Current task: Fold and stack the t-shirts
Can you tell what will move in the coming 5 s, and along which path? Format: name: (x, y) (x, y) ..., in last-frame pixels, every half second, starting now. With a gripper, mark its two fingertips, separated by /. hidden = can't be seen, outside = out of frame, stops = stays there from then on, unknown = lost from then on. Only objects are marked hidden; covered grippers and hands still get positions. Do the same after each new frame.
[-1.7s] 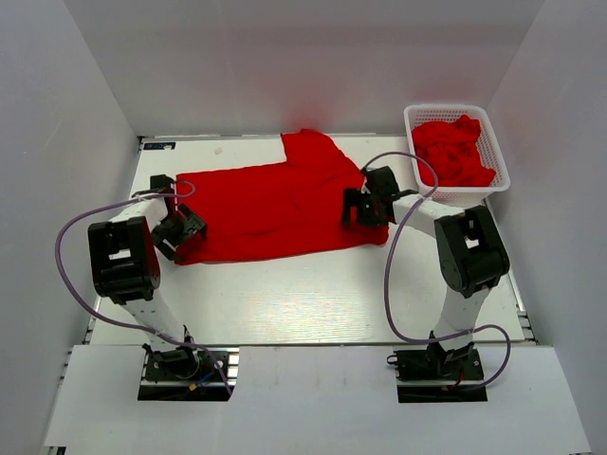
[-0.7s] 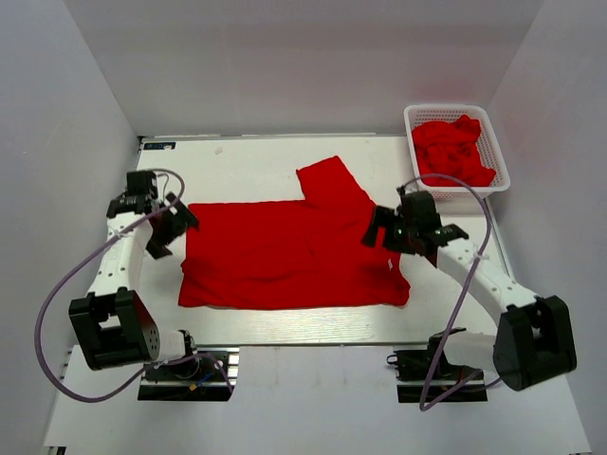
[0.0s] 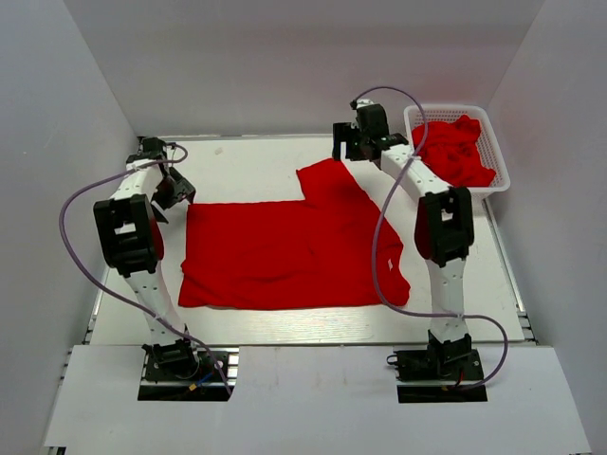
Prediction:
red t-shirt: (297, 248) (297, 248) (297, 248) (297, 248) (297, 248) (297, 249) (298, 249) (296, 256) (296, 262) stops
robot's left gripper: (168, 221)/(190, 204) (183, 216)/(203, 202) (186, 215)/(200, 207) (188, 214)/(197, 209) (188, 214)/(197, 209) (197, 210)/(197, 210) (200, 222)/(200, 222) (192, 226)/(192, 226) (184, 233)/(184, 233) (181, 240)/(181, 240) (165, 261)/(188, 240)
robot's right gripper: (334, 155)/(359, 153) (325, 159)/(348, 158) (320, 157)/(342, 158) (325, 161)/(335, 161) (328, 164)/(328, 164) (329, 170)/(329, 170) (335, 156)/(335, 156) (354, 192)/(354, 192) (366, 218)/(366, 218) (373, 245)/(373, 245) (360, 284)/(381, 277)

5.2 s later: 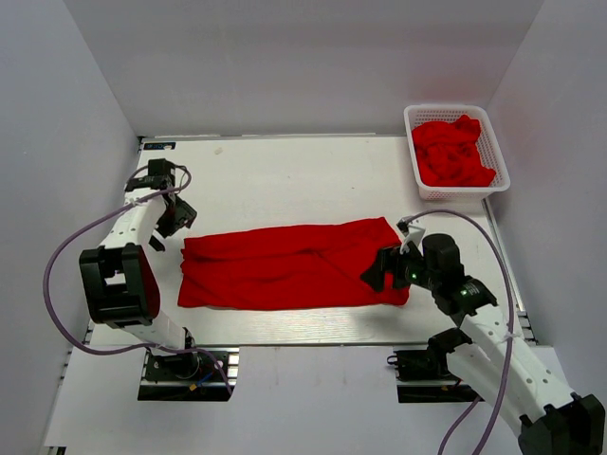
red t-shirt: (296, 266) (296, 266) (295, 267) (289, 258) (297, 237) (295, 240) (293, 243) (293, 244) (291, 240) (304, 211) (304, 210)
robot's left gripper: (164, 248)/(187, 228) (189, 244)/(204, 233) (194, 274)/(202, 267) (202, 282)/(209, 276) (259, 293)/(262, 291) (280, 324)/(306, 318) (253, 276)/(287, 271) (213, 248)/(244, 236) (206, 243)/(236, 231) (220, 249)/(249, 241) (236, 278)/(265, 270)
robot's right gripper: (360, 275)/(383, 268) (352, 264)/(373, 258) (350, 271)/(372, 270) (340, 244)/(363, 247) (310, 185)/(328, 188) (300, 170)/(317, 172) (303, 165)/(324, 162) (288, 224)/(314, 219) (290, 222)/(316, 220) (301, 186)/(324, 186) (301, 195)/(324, 189)

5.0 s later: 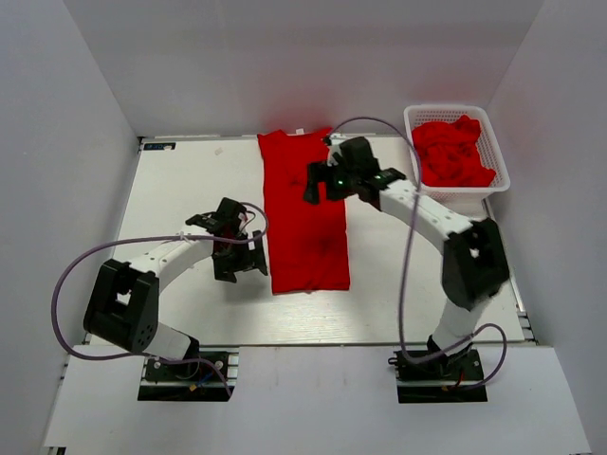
red t-shirt: (304, 210) (304, 210) (304, 210) (305, 210) (305, 216) (304, 205) (303, 196) (303, 191) stops
robot's left gripper: (238, 280)/(267, 273) (253, 286)/(282, 283) (257, 289)/(285, 286) (281, 290)/(286, 289) (278, 304)/(278, 304) (289, 263)/(289, 263) (277, 231)/(277, 231) (275, 208)/(275, 208) (271, 195)/(271, 195) (270, 197)/(273, 196) (249, 177)/(273, 167)
robot's right gripper: (304, 197)/(327, 191) (339, 266)/(364, 265) (333, 275)/(357, 275) (345, 284)/(345, 284) (348, 289)/(348, 289) (340, 261)/(340, 261) (334, 218)/(334, 218) (336, 198)/(336, 198) (334, 188)/(334, 188) (333, 185)/(333, 185) (327, 171)/(349, 174)

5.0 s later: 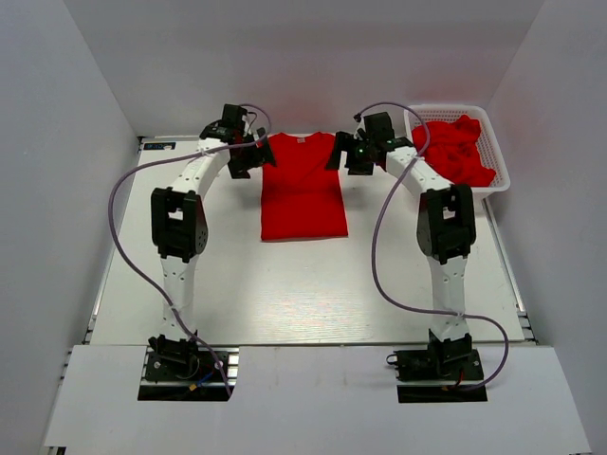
red t-shirt: (302, 188) (302, 188) (302, 188) (303, 195) (306, 212) (312, 224) (311, 216) (309, 211) (310, 207) stops
robot's left gripper: (252, 176)/(276, 166) (243, 229)/(269, 222) (251, 237)/(276, 231) (263, 239)/(271, 238) (268, 263)/(268, 263) (272, 243)/(272, 243) (271, 200)/(271, 200) (266, 187)/(266, 187) (269, 183)/(269, 183) (249, 170)/(274, 164) (259, 202)/(283, 200)
robot's right gripper: (326, 168)/(347, 172) (336, 216)/(359, 219) (334, 228)/(356, 231) (340, 233)/(343, 233) (350, 254)/(350, 254) (361, 251)/(361, 251) (358, 208)/(358, 208) (351, 187)/(351, 187) (350, 180)/(350, 180) (342, 158)/(363, 162) (358, 191)/(381, 194)

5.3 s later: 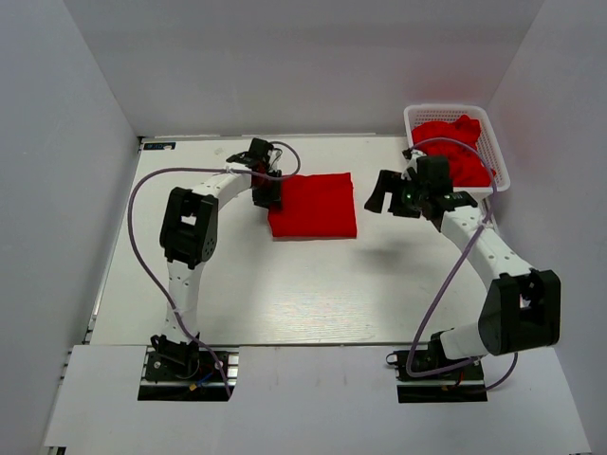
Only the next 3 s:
red t-shirt: (312, 206) (288, 200) (237, 185) (193, 172) (179, 168) stops
robot's left gripper: (271, 208)/(281, 207) (261, 198)/(261, 198) (200, 167)/(200, 167) (159, 165)/(159, 165) (134, 151)/(155, 155) (151, 150)/(179, 150) (259, 226)/(289, 228)
robot's right gripper: (366, 205)/(391, 209) (376, 199)/(403, 203) (372, 188)/(399, 192) (371, 175)/(398, 181) (373, 181)/(400, 187) (377, 187)/(405, 194) (376, 233)/(402, 239)

